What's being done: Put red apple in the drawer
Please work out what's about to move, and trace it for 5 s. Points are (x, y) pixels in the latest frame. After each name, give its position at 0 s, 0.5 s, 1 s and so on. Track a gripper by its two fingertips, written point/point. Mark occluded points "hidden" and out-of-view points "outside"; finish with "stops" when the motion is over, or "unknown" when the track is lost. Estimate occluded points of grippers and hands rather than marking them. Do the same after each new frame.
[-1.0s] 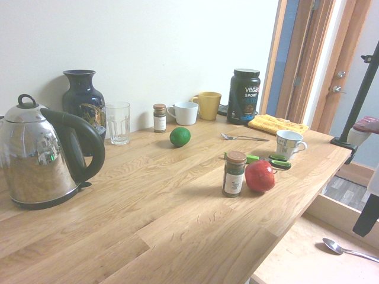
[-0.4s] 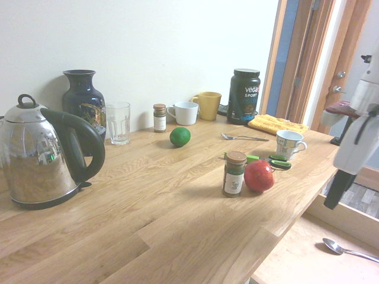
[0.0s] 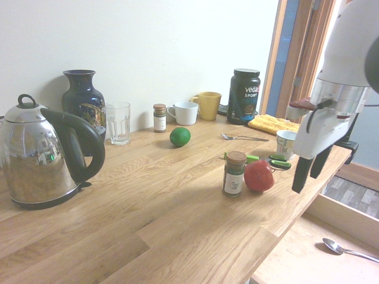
red apple: (259, 176) (259, 176) (262, 174) (265, 175) (268, 177) (271, 169) (278, 162) (319, 172) (356, 218) (358, 260) (351, 271)
robot gripper: (297, 191)/(313, 177) (265, 176)/(284, 164) (251, 178)/(270, 166) (251, 183)/(270, 171) (252, 189)/(271, 176) (254, 181)/(272, 168) (261, 174)/(279, 162) (300, 186)/(316, 172) (338, 232)/(351, 213) (342, 273)/(354, 252) (335, 283)/(348, 264)

